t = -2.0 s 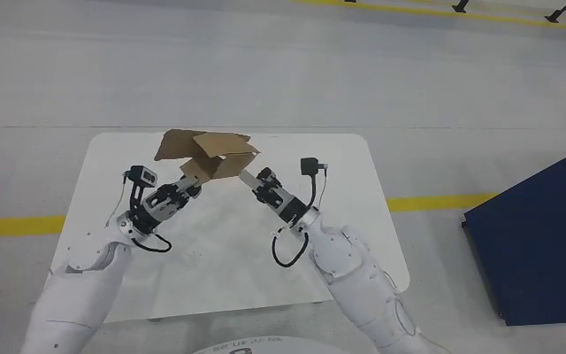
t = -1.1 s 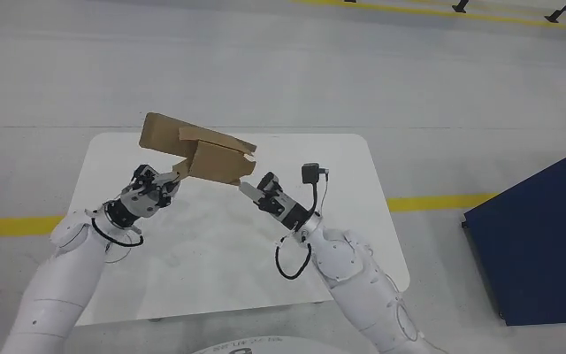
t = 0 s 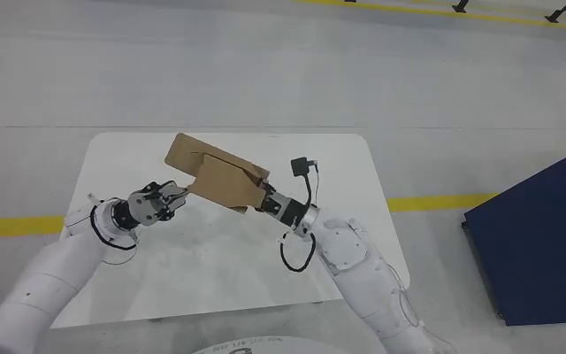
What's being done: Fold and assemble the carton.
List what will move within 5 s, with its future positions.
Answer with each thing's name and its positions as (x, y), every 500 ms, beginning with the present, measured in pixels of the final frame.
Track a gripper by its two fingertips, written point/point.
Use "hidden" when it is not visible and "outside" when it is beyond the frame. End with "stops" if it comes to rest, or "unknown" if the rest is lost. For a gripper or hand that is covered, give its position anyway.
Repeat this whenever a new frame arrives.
brown cardboard carton: (218, 173) (224, 180) (216, 166) (216, 166) (218, 167) (220, 170) (222, 175) (219, 176) (215, 180) (211, 184) (218, 189)
left gripper: (187, 189)/(189, 192) (196, 191)/(198, 194) (185, 182)/(186, 185) (184, 183)/(186, 186) (184, 183)/(186, 186) (186, 186)/(188, 189) (189, 189)/(191, 193) (190, 190)/(191, 193) (195, 192)/(197, 196) (203, 195)/(204, 198) (209, 209)/(210, 212)
right gripper: (243, 181)/(252, 189) (241, 194)/(249, 198) (237, 200)/(249, 187) (250, 182)/(261, 179) (254, 178)/(264, 176) (254, 179)/(265, 176) (257, 177)/(267, 176) (253, 181)/(266, 178) (250, 189)/(263, 183) (244, 189)/(258, 184) (246, 188)/(260, 183)

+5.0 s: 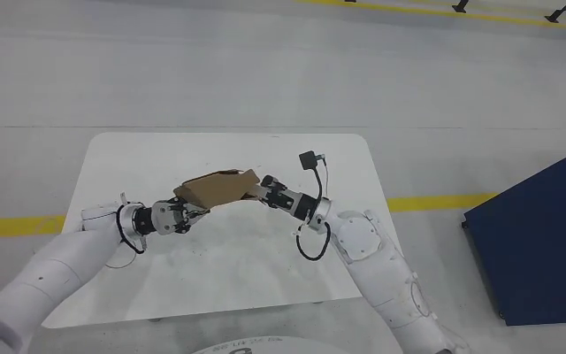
brown cardboard carton: (218, 189) (211, 181) (216, 177) (224, 177) (237, 184) (232, 195) (222, 206) (218, 210) stops
left gripper: (209, 209)/(210, 212) (195, 197)/(195, 200) (198, 191)/(200, 193) (190, 180)/(197, 190) (162, 164)/(182, 193) (165, 168)/(185, 196) (176, 176)/(192, 198) (176, 182)/(191, 200) (175, 194)/(195, 202) (189, 199)/(200, 209) (179, 206)/(193, 214)
right gripper: (246, 188)/(260, 183) (254, 179)/(267, 176) (255, 191)/(264, 184) (256, 198)/(262, 190) (256, 196)/(261, 190) (250, 201)/(255, 197) (243, 208)/(247, 205) (240, 209)/(244, 208) stops

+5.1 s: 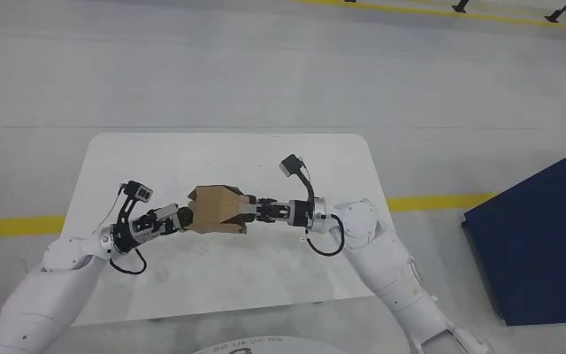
brown cardboard carton: (218, 210) (217, 215) (213, 220) (201, 215) (178, 201) (188, 206) (199, 210) (203, 212) (198, 209) (197, 214) (199, 218)
left gripper: (176, 207)/(191, 215) (189, 208)/(197, 219) (199, 211)/(200, 222) (195, 206)/(195, 220) (167, 185)/(172, 206) (182, 188)/(183, 210) (197, 191)/(195, 214) (203, 192)/(199, 215) (196, 188)/(193, 211) (198, 192)/(195, 215) (202, 197)/(198, 220)
right gripper: (239, 208)/(243, 207) (237, 213)/(241, 212) (236, 217)/(240, 215) (239, 220)/(241, 217) (255, 230)/(249, 222) (243, 224)/(242, 219) (230, 218)/(234, 217) (228, 214)/(233, 214) (239, 211)/(242, 208) (241, 205)/(242, 208) (225, 209)/(231, 212)

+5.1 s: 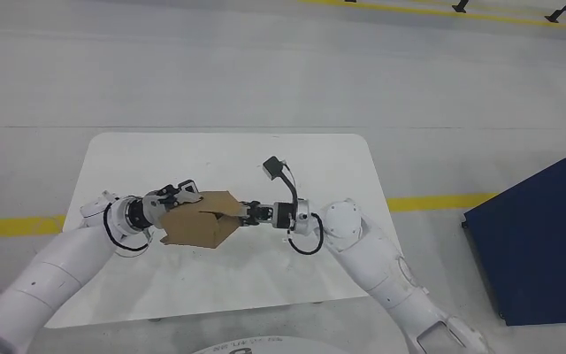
right gripper: (221, 210)/(229, 212) (234, 219)/(241, 215) (230, 225)/(239, 217) (225, 230)/(237, 218) (220, 233)/(234, 219) (218, 229)/(231, 219) (226, 234)/(236, 222) (223, 220)/(231, 218) (245, 207)/(246, 210) (240, 210)/(244, 212) (226, 217)/(236, 218)

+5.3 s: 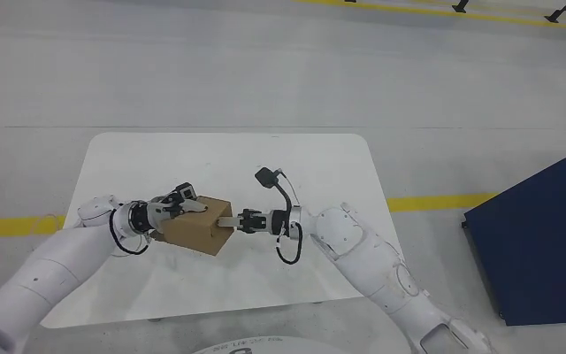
brown cardboard carton: (195, 225) (201, 218) (208, 212) (216, 208) (216, 210) (216, 210) (216, 210) (211, 209) (199, 207) (187, 206) (174, 205)
left gripper: (207, 208)/(198, 228) (214, 204)/(204, 221) (221, 201)/(210, 214) (232, 200)/(218, 209) (258, 186)/(231, 196) (172, 199)/(187, 232) (184, 192)/(204, 227) (185, 185)/(208, 220) (172, 178)/(194, 209) (161, 167)/(179, 202) (150, 156)/(164, 194)
right gripper: (218, 221)/(232, 221) (232, 219)/(243, 218) (245, 217)/(254, 214) (256, 217)/(264, 212) (251, 219)/(259, 215) (242, 208)/(253, 210) stops

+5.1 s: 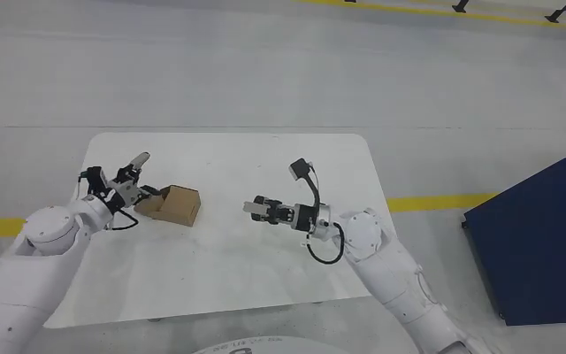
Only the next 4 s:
brown cardboard carton: (172, 205) (187, 205) (202, 205) (216, 202) (229, 204) (233, 205) stops
left gripper: (148, 154)/(161, 193) (180, 158)/(183, 190) (212, 163)/(205, 188) (244, 176)/(227, 192) (269, 188)/(244, 200) (245, 179)/(231, 201) (199, 176)/(193, 200) (187, 182)/(172, 190) (207, 199)/(175, 184)
right gripper: (244, 206)/(253, 208) (246, 208)/(255, 209) (249, 211)/(257, 210) (254, 212)/(261, 210) (277, 209)/(274, 208) (288, 212)/(281, 209) (277, 215)/(274, 213) (268, 213)/(270, 212) (260, 212)/(265, 211)

